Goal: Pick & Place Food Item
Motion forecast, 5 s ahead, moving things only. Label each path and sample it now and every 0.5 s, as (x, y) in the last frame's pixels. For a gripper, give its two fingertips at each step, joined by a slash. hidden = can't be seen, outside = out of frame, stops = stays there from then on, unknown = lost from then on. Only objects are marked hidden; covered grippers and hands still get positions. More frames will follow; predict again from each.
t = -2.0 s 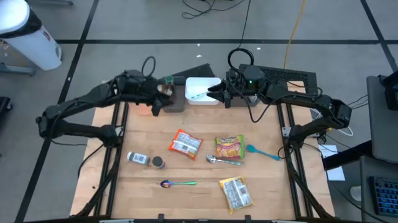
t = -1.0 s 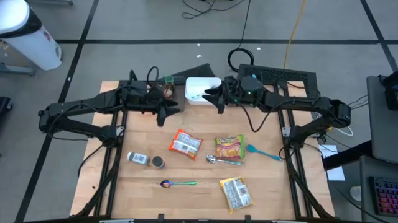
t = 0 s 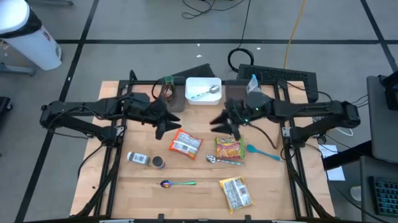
teal plastic spoon: (261, 152) (261, 152) (261, 152) (261, 152) (261, 152) (260, 153) (260, 155) (259, 158) (256, 157) (252, 155) (238, 147)
robot's left gripper: (181, 121)/(183, 127) (208, 134)/(208, 139) (215, 138)/(215, 142) (216, 131)/(215, 135) (215, 132)/(215, 136) (215, 136)/(214, 141) stops
robot's right gripper: (214, 132)/(212, 127) (250, 153)/(249, 146) (254, 158)/(253, 152) (249, 150)/(249, 144) (248, 148)/(248, 142) (248, 150)/(247, 144) (248, 148)/(248, 146) (249, 147)/(249, 147) (251, 147)/(251, 147) (248, 142)/(248, 142) (236, 132)/(236, 132)

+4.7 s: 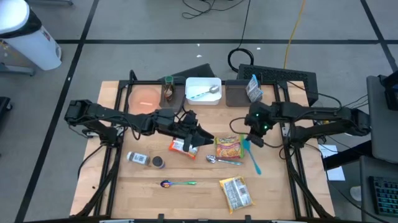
teal plastic spoon: (251, 154) (230, 142) (214, 127) (206, 117) (206, 112) (205, 111) (205, 112) (203, 116) (199, 121) (195, 125) (195, 125)
robot's left gripper: (214, 138)/(213, 143) (212, 139)/(213, 143) (204, 127)/(207, 133) (198, 116)/(202, 122) (202, 121)/(206, 127) (203, 124)/(204, 126) (202, 125)/(203, 125) (201, 125)/(202, 126) (193, 130)/(193, 130) (190, 135)/(190, 135) (190, 135)/(190, 135)
robot's right gripper: (246, 140)/(246, 140) (229, 125)/(229, 125) (219, 109)/(219, 109) (214, 101)/(214, 101) (214, 98)/(214, 98) (214, 100)/(214, 100) (213, 101)/(213, 101) (213, 103)/(214, 100) (220, 108)/(218, 102) (216, 114)/(214, 108) (210, 115)/(208, 110)

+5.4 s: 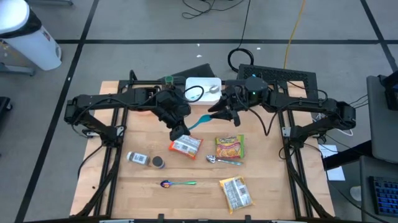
teal plastic spoon: (195, 125) (195, 125) (196, 123) (197, 126) (196, 109) (194, 96) (192, 87) (191, 84) stops
robot's left gripper: (190, 134)/(190, 135) (190, 133)/(190, 133) (192, 132)/(192, 133) (199, 121)/(200, 125) (194, 88)/(196, 95) (190, 82)/(192, 92) (189, 81)/(190, 90) (190, 79)/(191, 87) (190, 80)/(191, 85) (189, 79)/(190, 84) (189, 76)/(191, 83)
robot's right gripper: (210, 116)/(208, 111) (210, 115)/(209, 112) (209, 112)/(209, 112) (208, 112)/(208, 112) (209, 103)/(209, 102) (207, 82)/(207, 82) (205, 79)/(205, 79) stops

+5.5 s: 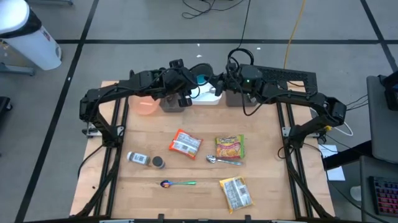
teal plastic spoon: (192, 83) (192, 82) (191, 82) (190, 82) (190, 82) (191, 77) stops
robot's left gripper: (191, 76)/(193, 83) (192, 77)/(193, 83) (192, 78)/(193, 82) (193, 71)/(196, 79) (190, 62)/(194, 74) (192, 73)/(194, 85) (187, 73)/(189, 83) (186, 74)/(187, 80) stops

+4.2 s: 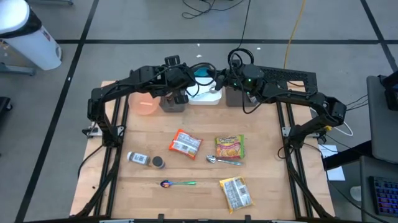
teal plastic spoon: (192, 75) (192, 75) (192, 75) (194, 75) (199, 68) (204, 74) (205, 80) (206, 86) (206, 90) (206, 93) (205, 94)
robot's left gripper: (186, 75)/(186, 78) (186, 76)/(186, 77) (185, 75)/(186, 76) (187, 77)/(188, 78) (195, 69)/(195, 70) (201, 78)/(202, 79) (207, 87)/(208, 88) (203, 89)/(204, 90) (203, 94)/(203, 94) stops
robot's right gripper: (207, 70)/(207, 70) (207, 70)/(207, 70) (206, 70)/(207, 69) (216, 59)/(218, 57) (231, 58)/(234, 55) (236, 70)/(238, 68) (235, 74)/(237, 72) stops

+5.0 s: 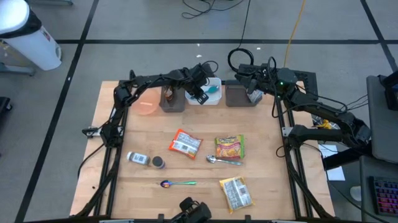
robot's left gripper: (201, 96)/(202, 96) (201, 96)/(202, 96) (203, 95)/(203, 96) (203, 96)/(203, 96) (202, 95)/(205, 97) (201, 77)/(204, 80) (177, 80)/(179, 84) (180, 114)/(181, 119) (171, 130)/(172, 134) (173, 135)/(175, 137) (172, 138)/(175, 139)
robot's right gripper: (235, 75)/(237, 73) (235, 75)/(237, 73) (235, 74)/(237, 73) (235, 74)/(237, 73) (235, 74)/(237, 73) (235, 76)/(237, 74) (233, 78)/(235, 76) (219, 87)/(221, 85) (207, 97)/(208, 95) (205, 100)/(206, 99) (208, 109)/(206, 107)

